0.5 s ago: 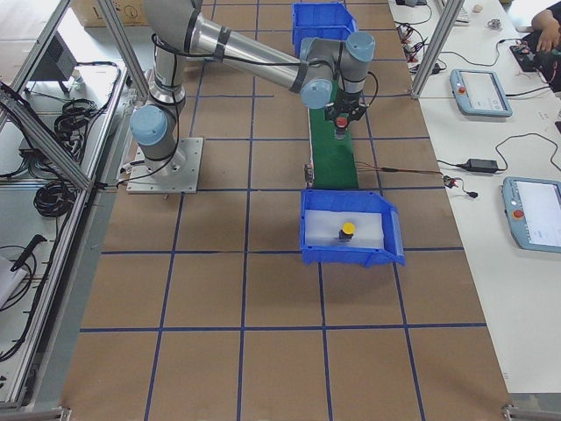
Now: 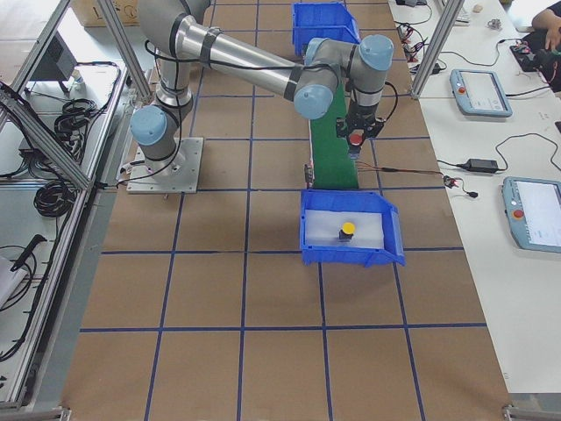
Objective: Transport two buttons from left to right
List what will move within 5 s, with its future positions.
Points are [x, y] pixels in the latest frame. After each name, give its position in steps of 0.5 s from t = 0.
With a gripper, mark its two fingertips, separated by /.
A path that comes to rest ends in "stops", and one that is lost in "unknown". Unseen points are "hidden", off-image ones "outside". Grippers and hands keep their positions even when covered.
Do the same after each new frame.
red push button: [355, 145] [352, 169] [350, 194] [348, 212] stops
robot's right gripper: [349, 145]/[360, 146] [347, 182]/[359, 182] [344, 203]/[355, 203] [341, 210]/[352, 210] [339, 211]/[350, 212] [337, 213]/[350, 214] [335, 206]/[359, 207] [326, 172]/[356, 177] [324, 114]/[352, 122] [311, 64]/[331, 78] [308, 56]/[317, 72]

